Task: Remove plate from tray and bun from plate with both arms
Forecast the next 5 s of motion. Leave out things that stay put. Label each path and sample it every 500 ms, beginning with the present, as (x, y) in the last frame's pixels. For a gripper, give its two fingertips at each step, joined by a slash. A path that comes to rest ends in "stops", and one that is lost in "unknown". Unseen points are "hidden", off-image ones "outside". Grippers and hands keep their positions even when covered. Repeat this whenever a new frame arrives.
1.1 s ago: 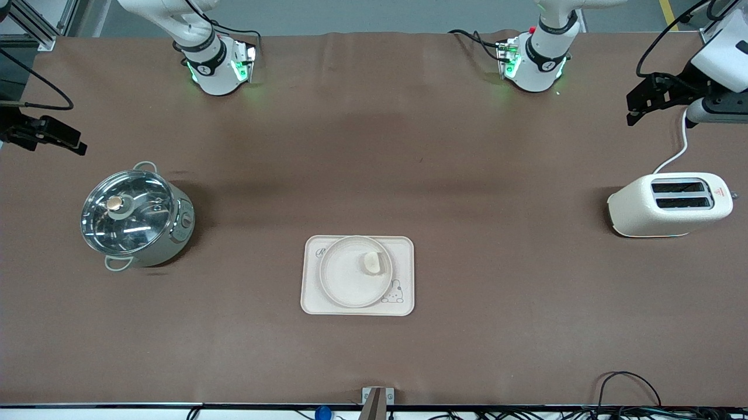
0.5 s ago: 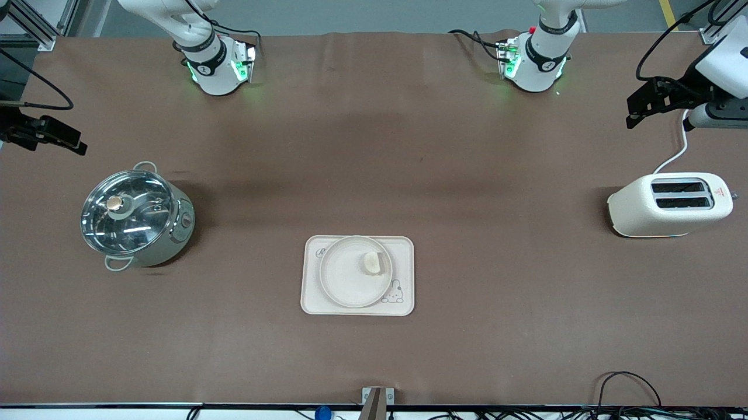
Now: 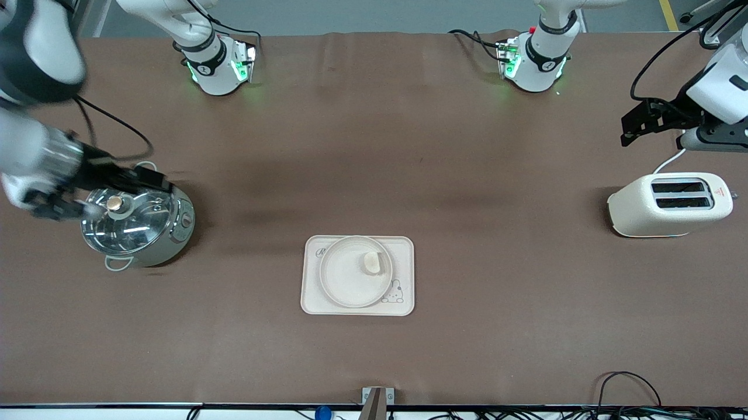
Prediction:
round white plate: (356, 272) (356, 272) (356, 272) (356, 272) (356, 246) (355, 220) (355, 200) (359, 190) stops
small pale bun: (372, 262) (372, 262) (372, 262) (372, 262) (366, 246) (361, 229) (358, 215) (358, 205) stops
robot's left gripper: (624, 143)/(675, 145) (604, 190)/(651, 193) (579, 236)/(620, 239) (527, 247)/(564, 245) (485, 243)/(518, 235) (448, 235)/(480, 224) (408, 237)/(437, 223) (387, 234)/(411, 218) (363, 215)/(382, 200) (348, 214)/(364, 201) (350, 211)/(358, 204)
robot's right gripper: (138, 189)/(170, 188) (272, 243)/(299, 244) (302, 263)/(325, 265) (316, 268)/(332, 269) (321, 274)/(322, 274) (314, 244)/(315, 243) (326, 198)/(327, 198) (318, 201)/(328, 198) (288, 214)/(314, 206) (175, 221)/(208, 213) (85, 189)/(128, 191)

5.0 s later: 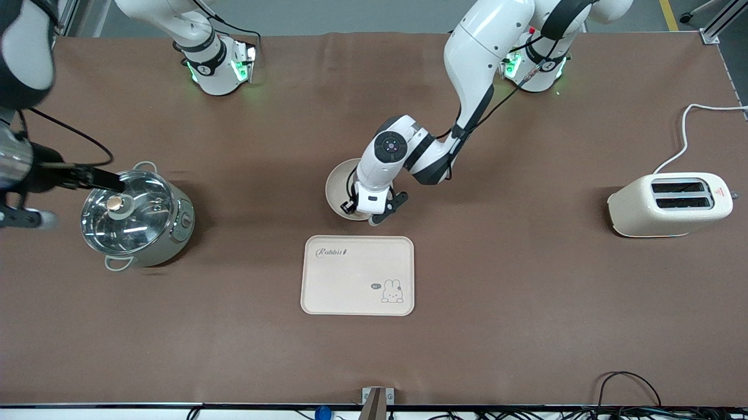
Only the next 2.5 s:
small pale bun: (358, 204) (381, 223) (483, 268) (513, 274) (526, 274) (526, 274)
robot's left gripper: (350, 211)/(358, 204) (374, 226)/(383, 220) (486, 274)/(495, 266) (525, 279)/(538, 270) (520, 284)/(547, 267) (574, 249)/(615, 236)
robot's right gripper: (77, 184)/(120, 187) (20, 160)/(63, 167) (22, 155)/(66, 159) (33, 151)/(78, 153) stops

